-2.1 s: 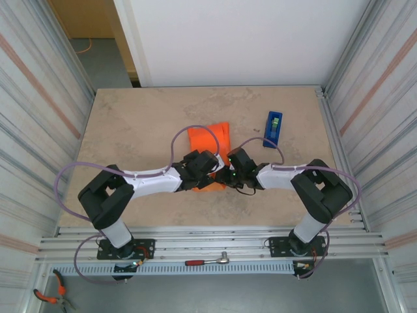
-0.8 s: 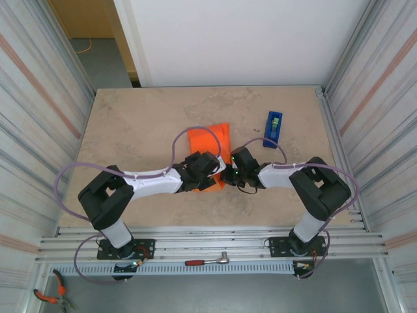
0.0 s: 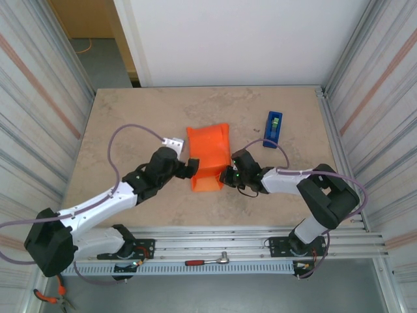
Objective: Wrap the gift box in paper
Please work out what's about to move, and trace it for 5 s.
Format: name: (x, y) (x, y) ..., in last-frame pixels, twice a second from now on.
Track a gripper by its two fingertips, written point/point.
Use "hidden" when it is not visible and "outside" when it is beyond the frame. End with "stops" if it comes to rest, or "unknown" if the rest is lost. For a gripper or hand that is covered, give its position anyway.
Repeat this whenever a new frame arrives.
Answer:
robot's left gripper: (173, 152)/(195, 159) (170, 177)/(182, 177) (176, 185)/(182, 185) (187, 183)/(193, 184) (195, 178)/(201, 179) (192, 173)/(203, 175) (182, 180)/(195, 180) (187, 183)/(193, 183) (195, 177)/(196, 177) (199, 176)/(206, 176) (199, 170)/(214, 172)

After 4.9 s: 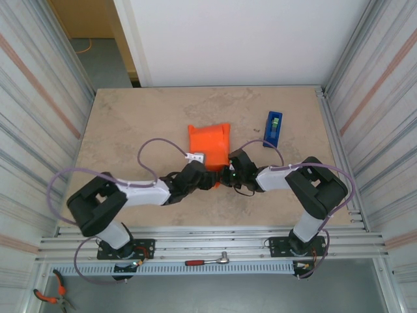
robot's left gripper: (200, 172)/(214, 174) (187, 170)/(189, 170) (196, 183)/(197, 183) (202, 180)/(202, 180) (204, 176)/(204, 176) (199, 174)/(200, 174) (199, 179)/(200, 179) (200, 174)/(201, 174) (201, 173)/(202, 174) (198, 164)/(200, 164) (182, 150)/(192, 151)

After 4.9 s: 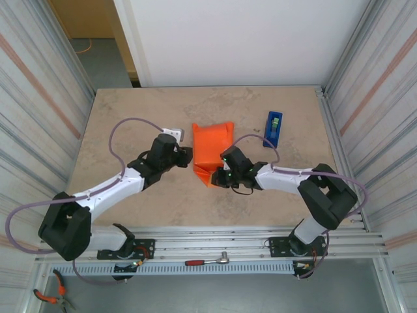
robot's left gripper: (183, 149)/(190, 150) (179, 153)/(195, 154) (184, 148)/(199, 147) (183, 150)/(199, 148) (183, 147)/(199, 146) (187, 152)/(202, 150) (186, 153)/(202, 151) (179, 147)/(199, 146) (194, 181)/(198, 181) (204, 183)/(207, 183) (204, 184)/(207, 185)
robot's right gripper: (213, 180)/(213, 180) (220, 168)/(220, 168) (229, 143)/(237, 148) (229, 148)/(238, 153) (224, 141)/(235, 147) (224, 146)/(231, 150) (228, 145)/(239, 151) (230, 167)/(239, 171) (222, 183)/(223, 183) stops

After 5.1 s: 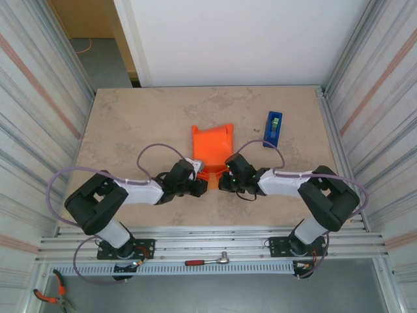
robot's left gripper: (204, 184)/(207, 185) (191, 165)/(202, 168) (181, 164)/(197, 166) (180, 163)/(196, 165) (179, 163)/(195, 164) (179, 163)/(196, 164) (179, 167)/(195, 168) (180, 183)/(192, 184) (193, 193)/(199, 195) (203, 188)/(209, 189) (208, 172)/(215, 174)
robot's right gripper: (220, 183)/(221, 184) (218, 182)/(224, 184) (217, 184)/(223, 185) (216, 184)/(222, 185) (217, 184)/(222, 185) (220, 185)/(222, 186) (219, 185)/(220, 185) (219, 181)/(219, 181) (219, 179)/(219, 179) (219, 177)/(220, 178) (224, 179)/(230, 181)

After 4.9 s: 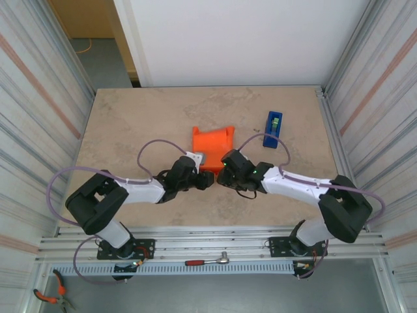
gift box in orange paper: (213, 150) (213, 149) (214, 149) (213, 148) (213, 146) (213, 144) (213, 143) stops
robot's left gripper: (208, 175)/(214, 176) (207, 170)/(213, 171) (204, 165)/(211, 166) (196, 145)/(211, 151) (193, 150)/(206, 164) (199, 152)/(209, 170) (200, 149)/(210, 167) (203, 149)/(209, 160) stops
robot's right gripper: (221, 178)/(228, 180) (224, 183)/(224, 183) (217, 175)/(217, 175) (219, 170)/(219, 170) (219, 167)/(219, 167) (220, 163)/(220, 163) (221, 163)/(221, 163) (224, 165)/(225, 165) (224, 163)/(224, 164) (254, 142)/(256, 144) (284, 127)/(288, 133)

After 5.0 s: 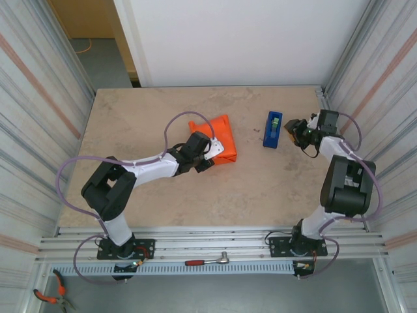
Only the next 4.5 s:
robot's right gripper: (284, 127)/(288, 133) (277, 129)/(279, 134) (274, 130)/(276, 134) (274, 130)/(276, 133) (275, 131)/(275, 132) (274, 129)/(274, 129) (274, 128)/(274, 128) (273, 138)/(273, 138) (272, 143)/(273, 143) (271, 143)/(271, 143)

